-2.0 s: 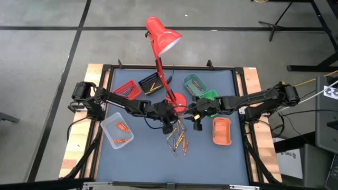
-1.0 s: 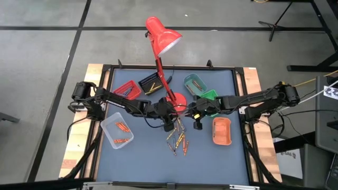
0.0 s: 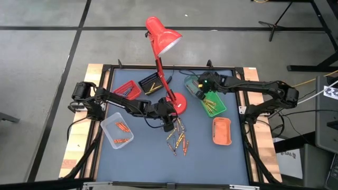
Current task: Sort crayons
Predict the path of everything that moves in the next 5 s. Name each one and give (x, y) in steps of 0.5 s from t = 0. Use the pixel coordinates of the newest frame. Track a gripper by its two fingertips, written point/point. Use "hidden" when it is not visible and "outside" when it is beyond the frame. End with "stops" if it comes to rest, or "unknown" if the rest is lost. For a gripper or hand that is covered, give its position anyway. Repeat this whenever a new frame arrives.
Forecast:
robot's left gripper: (177, 113)/(178, 117) (175, 121)/(175, 125) (170, 128)/(170, 132) (167, 128)/(168, 132) (167, 125)/(167, 129) (166, 126)/(166, 128) (166, 127)/(166, 127) (171, 127)/(171, 127) (179, 127)/(179, 127) (183, 124)/(183, 124) (184, 123)/(184, 123)
robot's right gripper: (200, 86)/(201, 84) (200, 86)/(202, 84) (200, 86)/(202, 84) (200, 86)/(202, 84) (200, 86)/(202, 84) (195, 95)/(197, 92) (192, 103)/(193, 100) (188, 118)/(187, 114) (187, 125)/(186, 122) stops

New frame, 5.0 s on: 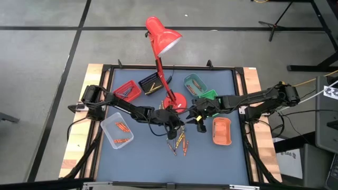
brown crayon: (186, 123) (186, 122) (186, 122) (183, 112) (188, 95) (192, 88) stops
robot's left gripper: (184, 123)/(184, 123) (184, 123)/(184, 123) (184, 122)/(184, 123) (184, 118)/(184, 122) (183, 117)/(184, 121) (183, 118)/(184, 121) (182, 121)/(183, 124) (176, 129)/(177, 132) (171, 132)/(172, 136) (170, 134)/(171, 138) (170, 135)/(171, 139)
robot's right gripper: (187, 123)/(187, 119) (189, 123)/(189, 120) (189, 122)/(189, 121) (189, 115)/(189, 115) (195, 96)/(196, 95) (199, 88)/(200, 87) stops

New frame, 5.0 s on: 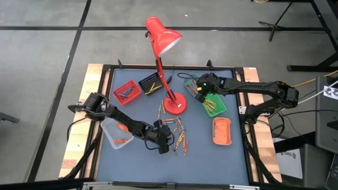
yellow crayon: (172, 134) (175, 134) (175, 128) hidden hidden hidden (153, 84) stops
robot's left gripper: (170, 135)/(171, 139) (170, 135)/(170, 136) (171, 129)/(171, 129) (157, 110)/(157, 110) (147, 88)/(147, 88) (146, 82)/(146, 82) (148, 81)/(149, 82) stops
robot's right gripper: (198, 89)/(200, 86) (197, 91)/(199, 87) (194, 98)/(196, 94) (192, 108)/(193, 105) (187, 120)/(187, 116) (186, 125)/(186, 121) (186, 124)/(187, 121) (186, 127)/(187, 123) stops

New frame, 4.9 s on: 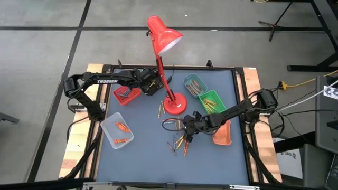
blue-purple crayon: hidden hidden hidden (183, 125) (175, 125) (167, 124) (165, 123) stops
robot's left gripper: (148, 81)/(149, 82) (148, 81)/(149, 82) (147, 78)/(148, 80) (153, 91)/(154, 93) (157, 109)/(157, 112) (159, 120)/(159, 122) (164, 121)/(164, 123) (165, 121)/(164, 123) (164, 121)/(164, 122) stops
robot's right gripper: (183, 128)/(185, 125) (184, 124)/(186, 121) (185, 123)/(185, 122) (185, 125)/(185, 125) (178, 125)/(178, 125) (169, 123)/(169, 123) (167, 122)/(167, 122) (167, 122)/(167, 122) (167, 122)/(167, 122) (167, 122)/(167, 122) (167, 123)/(168, 118)

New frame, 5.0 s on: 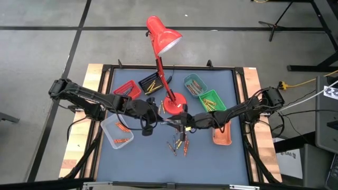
robot's left gripper: (164, 120)/(164, 120) (148, 105)/(148, 105) (122, 88)/(122, 88) (122, 84)/(123, 85) (121, 83)/(123, 84) stops
robot's right gripper: (167, 123)/(168, 118) (175, 126)/(176, 121) (177, 128)/(178, 124) (177, 127)/(178, 123) (177, 125)/(179, 120) stops

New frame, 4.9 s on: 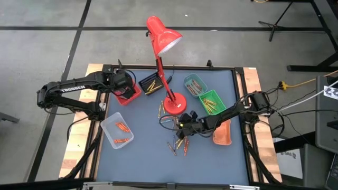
robot's left gripper: (124, 82)/(125, 84) (124, 82)/(125, 84) (124, 83)/(126, 84) (133, 86)/(134, 87) (139, 91)/(140, 93) (149, 99)/(151, 101) (158, 106)/(160, 107) stops
robot's right gripper: (177, 124)/(179, 121) (181, 122)/(184, 119) (183, 122)/(183, 121) (183, 122)/(184, 122) (190, 118)/(190, 118) (201, 111)/(201, 111) (213, 104)/(214, 104) (218, 102)/(218, 101) (216, 102)/(216, 102) stops

